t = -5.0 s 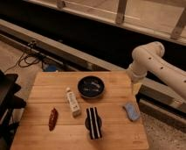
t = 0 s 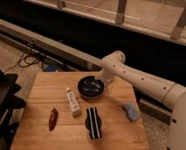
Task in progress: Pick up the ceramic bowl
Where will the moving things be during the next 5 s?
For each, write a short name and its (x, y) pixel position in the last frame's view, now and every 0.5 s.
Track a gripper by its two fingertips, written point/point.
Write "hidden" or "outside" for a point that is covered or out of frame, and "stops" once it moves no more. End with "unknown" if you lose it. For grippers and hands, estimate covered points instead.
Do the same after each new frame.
black ceramic bowl: (91, 87) (91, 87) (91, 87) (91, 87) (91, 87) (91, 88) (92, 88) (92, 87) (91, 85) (91, 83) (90, 80)
robot's right gripper: (108, 94)/(95, 80) (108, 95)/(96, 81) (107, 95)/(95, 82) (105, 101)/(93, 88) (103, 104)/(93, 94) (99, 99)/(96, 96) (99, 98)/(98, 97) (99, 98)/(98, 97) (100, 95)/(98, 94) (100, 90)/(99, 89) (100, 85)/(98, 84)

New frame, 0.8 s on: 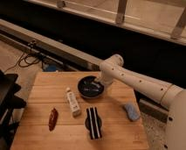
black ceramic bowl: (91, 87) (91, 87) (91, 87) (91, 87) (92, 88) (92, 88) (92, 86) (91, 84) (90, 81) (90, 79) (90, 77)
robot's right gripper: (107, 95)/(95, 82) (106, 98)/(95, 85) (104, 105)/(92, 93) (101, 102)/(95, 96) (99, 98)/(98, 97) (99, 98)/(98, 97) (99, 95)/(98, 94) (99, 92)/(98, 91) (99, 87)/(98, 86) (100, 85)/(99, 84) (101, 82)/(100, 82)

